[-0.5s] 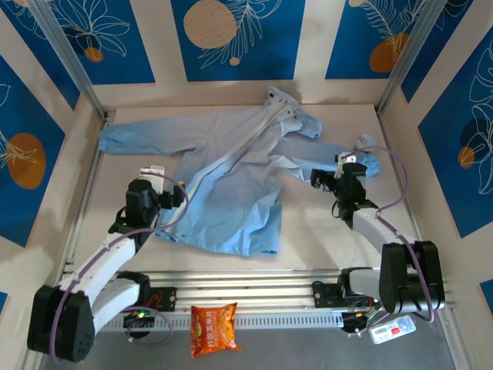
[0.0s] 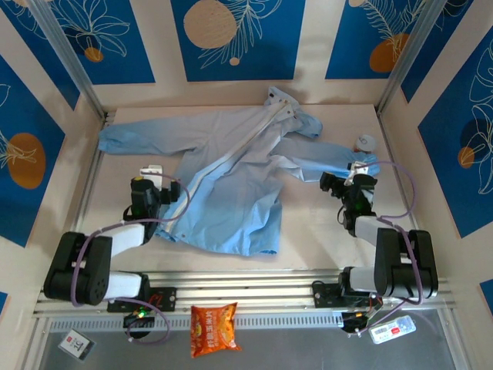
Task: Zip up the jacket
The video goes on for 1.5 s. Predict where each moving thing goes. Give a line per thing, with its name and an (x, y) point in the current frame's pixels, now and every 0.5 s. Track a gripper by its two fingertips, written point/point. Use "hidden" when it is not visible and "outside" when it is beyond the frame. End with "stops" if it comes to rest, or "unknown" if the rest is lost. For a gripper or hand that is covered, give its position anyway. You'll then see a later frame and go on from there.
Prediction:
robot's right gripper: (329, 173)/(354, 179) (319, 171)/(344, 173) stops

